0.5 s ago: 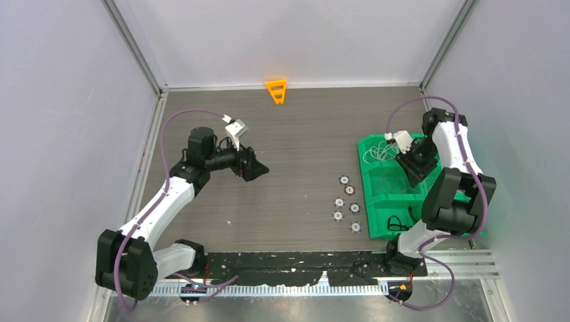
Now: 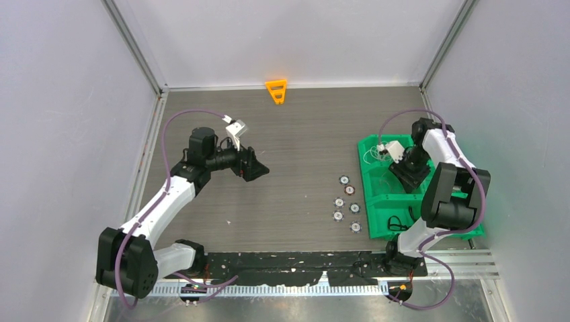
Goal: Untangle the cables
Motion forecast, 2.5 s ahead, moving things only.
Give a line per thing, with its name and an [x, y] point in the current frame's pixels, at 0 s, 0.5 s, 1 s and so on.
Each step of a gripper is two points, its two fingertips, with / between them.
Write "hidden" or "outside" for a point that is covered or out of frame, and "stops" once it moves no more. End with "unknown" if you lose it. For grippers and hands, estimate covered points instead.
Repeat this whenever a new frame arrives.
robot's left gripper: [257, 158]/[269, 169] [257, 159]/[269, 170] [257, 160]/[269, 171] [254, 161]/[269, 173] [226, 138]/[247, 149] [195, 158]/[220, 160]
robot's right gripper: [409, 193]/[414, 188] [404, 190]/[404, 189] [393, 190]/[396, 186] [396, 181]/[406, 169] [378, 134]/[396, 120] [324, 160]/[341, 148]

